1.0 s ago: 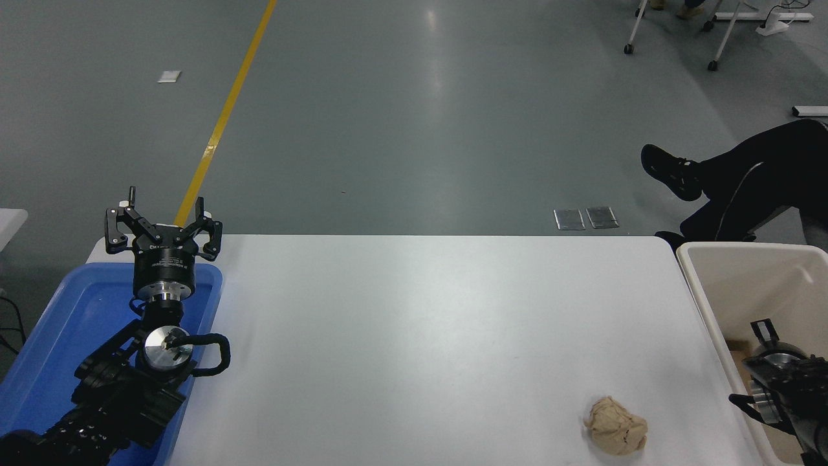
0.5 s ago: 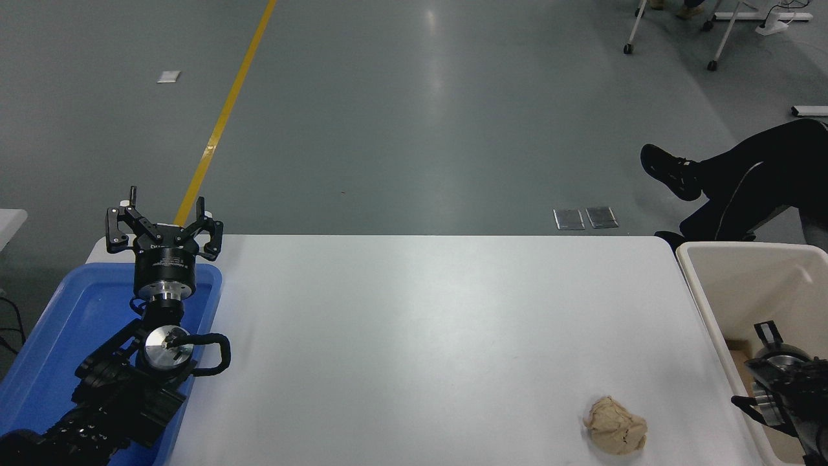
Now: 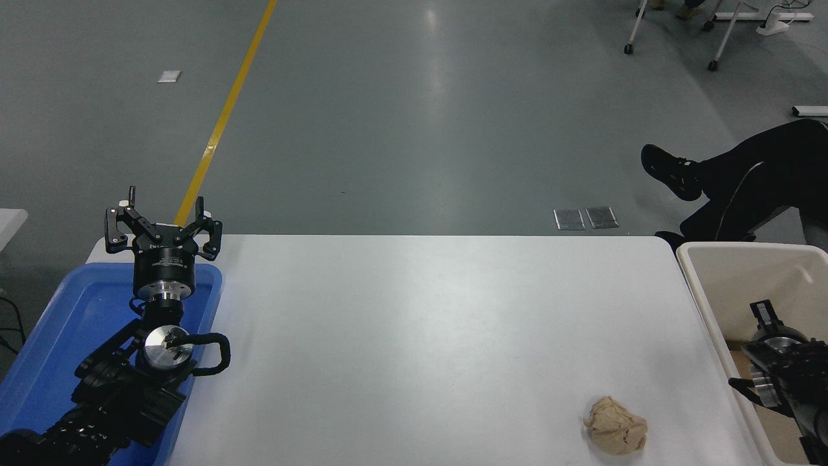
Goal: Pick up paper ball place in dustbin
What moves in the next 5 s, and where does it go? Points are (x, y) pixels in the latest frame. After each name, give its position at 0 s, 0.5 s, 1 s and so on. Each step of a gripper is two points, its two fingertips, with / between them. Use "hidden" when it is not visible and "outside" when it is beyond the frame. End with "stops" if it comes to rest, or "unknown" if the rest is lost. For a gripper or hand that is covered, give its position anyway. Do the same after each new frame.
robot's right gripper: (767, 308)/(788, 357) (768, 283)/(789, 331) (686, 253)/(730, 287) (613, 258)/(671, 278) (585, 285)/(655, 299) (576, 290)/(647, 313) (609, 310)/(668, 347) (621, 362)/(673, 401) (625, 409)/(679, 442) (600, 424)/(645, 453) (610, 433)/(610, 433)

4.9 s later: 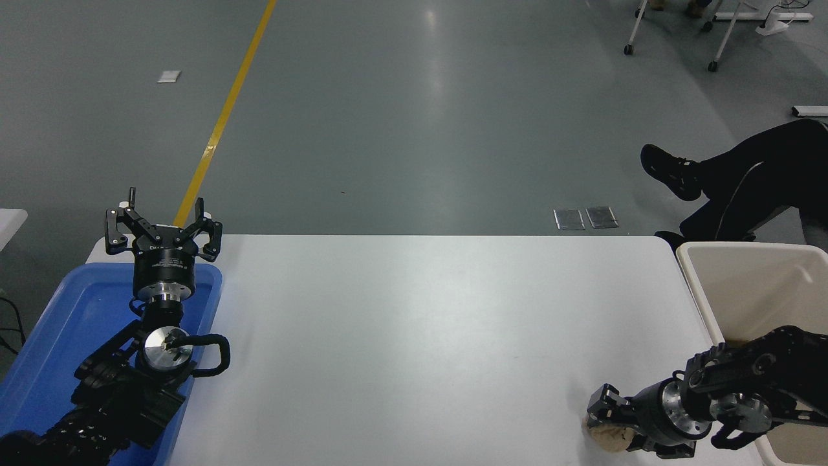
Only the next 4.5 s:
crumpled brown paper ball: (615, 426) (623, 404) (644, 327) (647, 263) (678, 252) (713, 250) (757, 291) (779, 325) hidden hidden
robot's right gripper: (610, 434)/(611, 435) (621, 413)/(621, 413) (645, 334)/(645, 334) (647, 277)/(647, 277) (678, 264)/(678, 264) (723, 259)/(723, 259) (767, 310)/(767, 310) (757, 324)/(808, 360) (743, 302)/(790, 337) (675, 253)/(725, 280)

